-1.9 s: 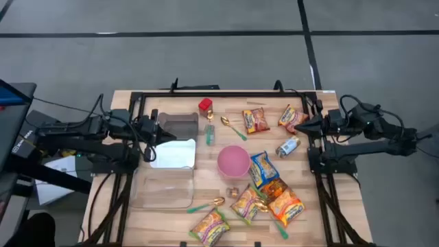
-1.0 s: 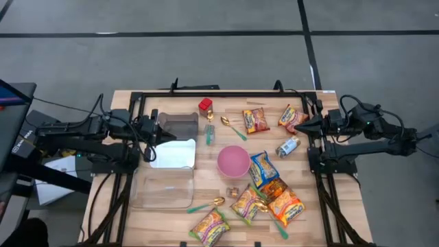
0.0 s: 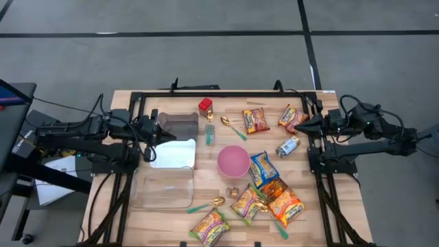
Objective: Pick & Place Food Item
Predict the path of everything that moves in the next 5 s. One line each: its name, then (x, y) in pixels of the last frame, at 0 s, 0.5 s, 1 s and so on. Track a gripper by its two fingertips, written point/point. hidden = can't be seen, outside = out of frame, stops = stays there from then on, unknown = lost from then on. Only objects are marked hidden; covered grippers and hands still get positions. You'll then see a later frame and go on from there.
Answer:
robot's left gripper: (177, 138)/(177, 138) (177, 138)/(177, 138) (177, 138)/(177, 138) (178, 135)/(178, 135) (180, 130)/(180, 130) (189, 126)/(189, 127) (185, 97)/(189, 105) (190, 91)/(195, 100) (198, 72)/(203, 81) (204, 85)/(208, 91) (204, 101)/(208, 106)
robot's right gripper: (293, 128)/(293, 128) (293, 128)/(293, 128) (293, 124)/(293, 124) (302, 112)/(302, 112) (301, 115)/(301, 115) (293, 128)/(293, 127) (290, 126)/(286, 116) stops

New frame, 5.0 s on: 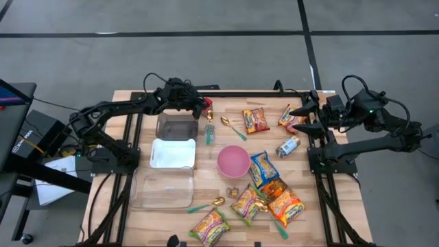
robot's left gripper: (204, 101)/(208, 106) (203, 108)/(209, 113) (205, 112)/(210, 117) (205, 112)/(211, 117) (208, 114)/(212, 118) (209, 115)/(212, 118) (209, 115)/(211, 117) (209, 115)/(209, 115) stops

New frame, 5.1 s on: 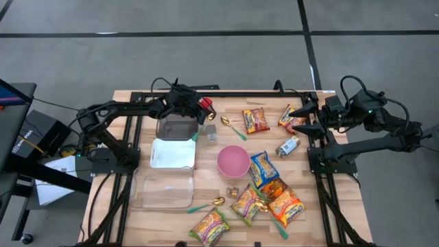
gold spoon with green handle: (203, 127) (196, 117) (188, 127) (180, 138) (177, 145) (173, 152) (175, 150) (174, 152) (176, 153) stops
robot's left gripper: (210, 112)/(210, 112) (204, 102)/(204, 102) (196, 111)/(196, 111) (193, 129)/(193, 129) (188, 139)/(188, 139) (186, 144)/(186, 144) stops

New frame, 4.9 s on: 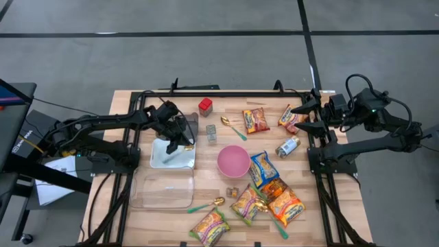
robot's left gripper: (189, 144)/(189, 145) (189, 142)/(189, 147) (193, 139)/(192, 144) (202, 141)/(200, 146) (209, 129)/(208, 139) (204, 107)/(208, 118) (197, 83)/(205, 93) (202, 83)/(210, 91) (202, 94)/(210, 102) (203, 98)/(210, 106) (202, 100)/(209, 108)

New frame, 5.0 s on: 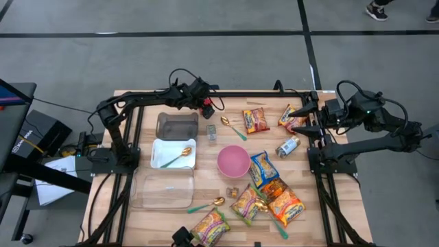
small container with red lid: (205, 107) (205, 107) (206, 107) (203, 109) (194, 114) (185, 120) (177, 133) (173, 161) (164, 182) (160, 185) (161, 184)
robot's left gripper: (202, 100)/(209, 108) (202, 102)/(209, 109) (204, 101)/(209, 107) (204, 97)/(209, 103) (195, 90)/(200, 97) (180, 108)/(187, 115) (169, 131)/(177, 137) (167, 159)/(175, 165) (158, 182)/(167, 186) (152, 186)/(162, 189) (153, 183)/(163, 186)

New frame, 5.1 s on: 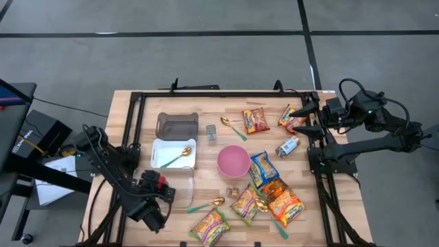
robot's left gripper: (153, 182)/(163, 185) (158, 180)/(168, 182) (157, 178)/(167, 180) (158, 178)/(168, 180) (158, 177)/(170, 180) (157, 176)/(170, 178) (161, 172)/(173, 175) (174, 164)/(182, 175) (187, 162)/(191, 177) (194, 152)/(197, 168) (206, 151)/(207, 167)
robot's right gripper: (291, 129)/(287, 116) (290, 129)/(287, 117) (290, 129)/(287, 117) (290, 129)/(287, 117) (290, 130)/(287, 117) (290, 130)/(287, 117) (290, 130)/(287, 117) (290, 130)/(287, 117) (289, 126)/(287, 114) (286, 142)/(282, 131) (281, 163)/(275, 152)

